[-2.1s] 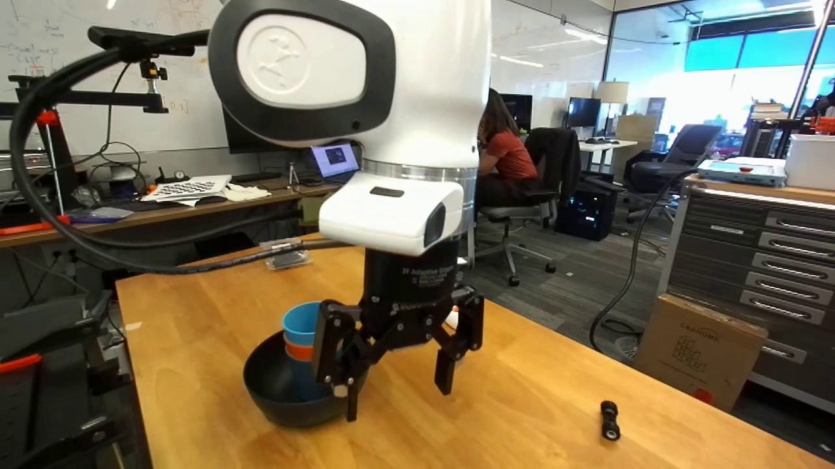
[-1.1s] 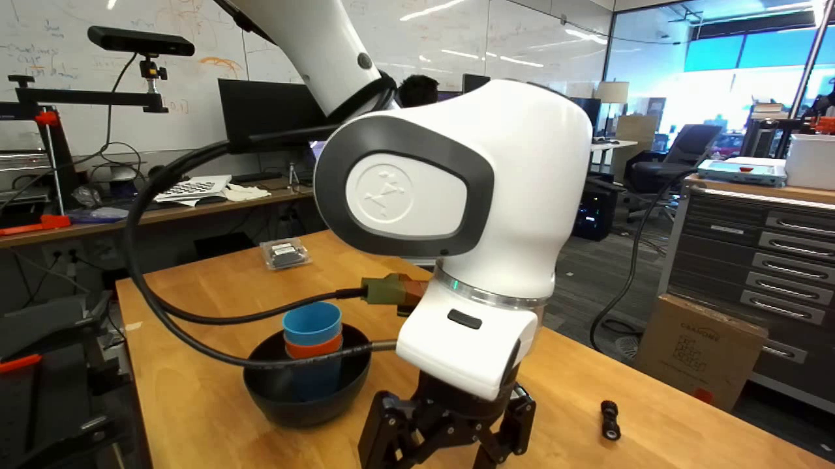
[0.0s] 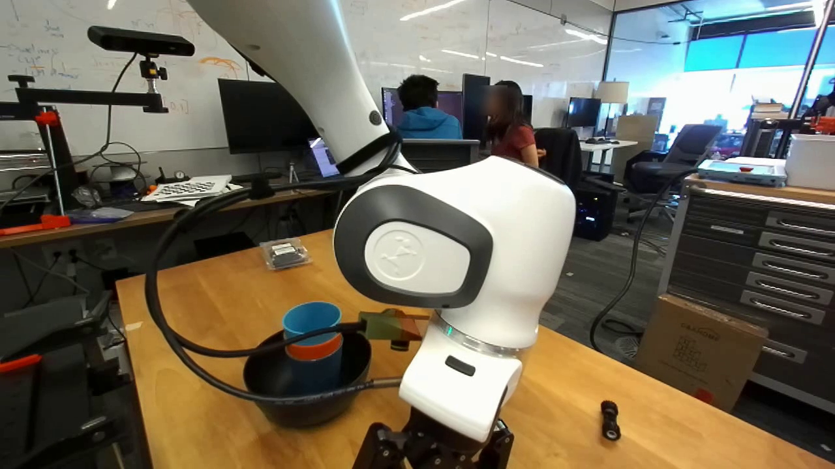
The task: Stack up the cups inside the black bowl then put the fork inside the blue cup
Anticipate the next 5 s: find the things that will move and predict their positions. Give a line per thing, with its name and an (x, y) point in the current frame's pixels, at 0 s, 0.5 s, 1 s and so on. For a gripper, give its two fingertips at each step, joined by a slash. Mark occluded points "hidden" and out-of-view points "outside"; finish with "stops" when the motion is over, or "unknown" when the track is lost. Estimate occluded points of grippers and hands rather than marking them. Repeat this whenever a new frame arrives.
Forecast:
black fork: hidden hidden hidden hidden hidden (459, 435) (426, 358) (390, 275) (358, 250) (343, 263) (346, 268)
gripper: outside outside outside outside outside (435, 433)/(440, 431) (430, 291)/(433, 291) (378, 238)/(380, 238) (344, 259)/(346, 260) (329, 273)/(331, 273) (335, 275)/(336, 275)

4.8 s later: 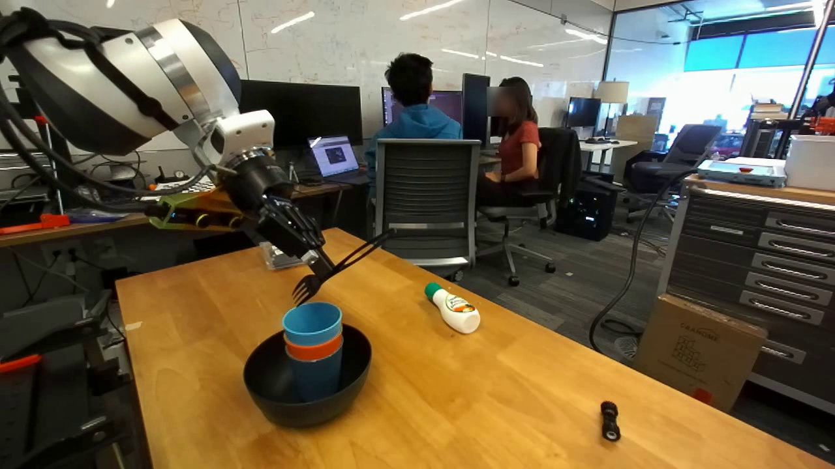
black fork: (342, 266) (352, 272) (349, 296) (344, 315) (335, 322) (348, 310) (341, 320) stops
gripper: (330, 274)/(332, 273) (341, 281)/(342, 280) (341, 303)/(342, 302) (333, 326)/(334, 324) (322, 322)/(332, 312) (311, 303)/(326, 284) (303, 284)/(320, 264) (274, 308)/(301, 290) (256, 306)/(287, 291) stops

